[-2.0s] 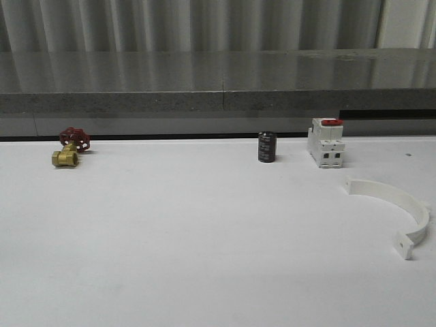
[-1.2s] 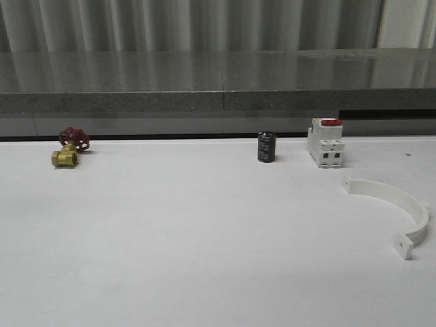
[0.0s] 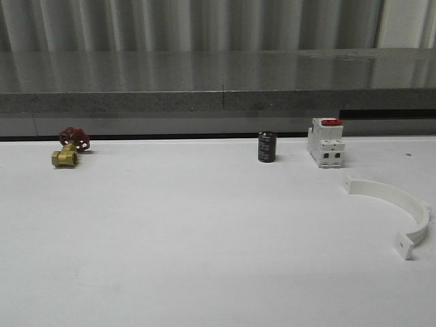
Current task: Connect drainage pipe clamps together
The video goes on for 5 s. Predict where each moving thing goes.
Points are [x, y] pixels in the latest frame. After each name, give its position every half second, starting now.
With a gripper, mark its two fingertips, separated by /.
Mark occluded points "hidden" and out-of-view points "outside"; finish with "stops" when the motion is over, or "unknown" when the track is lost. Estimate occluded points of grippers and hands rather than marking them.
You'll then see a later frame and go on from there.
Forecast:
white half-ring pipe clamp: hidden hidden hidden hidden hidden hidden hidden [5, 140] [101, 155] [134, 193] [136, 213]
robot's left gripper: outside outside outside outside outside outside outside outside [81, 154]/[93, 153] [109, 208]/[121, 208] [102, 213]/[134, 212]

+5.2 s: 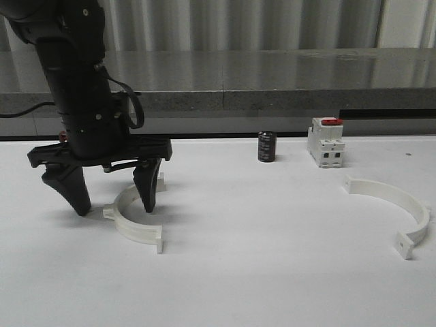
robot's left gripper: [95, 212]/[143, 211] [81, 101]/[129, 103] outside outside outside stops
robot's right gripper: outside outside outside outside outside outside outside [424, 183]/outside [404, 210]/outside [402, 212]/outside [419, 214]/outside

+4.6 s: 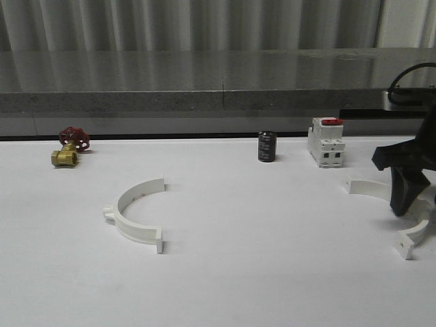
white half-ring pipe clamp: [390, 216] [392, 216] [320, 189] [247, 196] [204, 208] [200, 208] [198, 208] [197, 208] [196, 209] stops
robot's right gripper: [406, 213]/outside [418, 214]/[435, 215] [335, 188]/[351, 191] [261, 191]/[276, 192] [217, 203]/[232, 203] [213, 205]/[228, 205] [212, 205]/[227, 205] [211, 206]/[225, 206] [202, 206]/[227, 207] [199, 203]/[234, 204] [264, 83]/[301, 85]

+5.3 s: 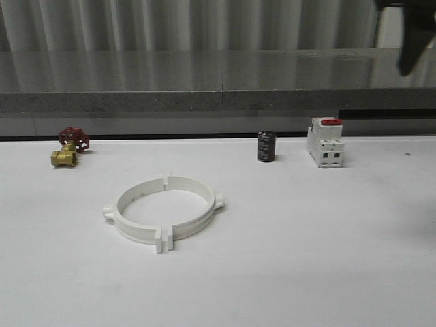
robot's right gripper: [411, 66]/outside outside outside outside outside outside outside stops

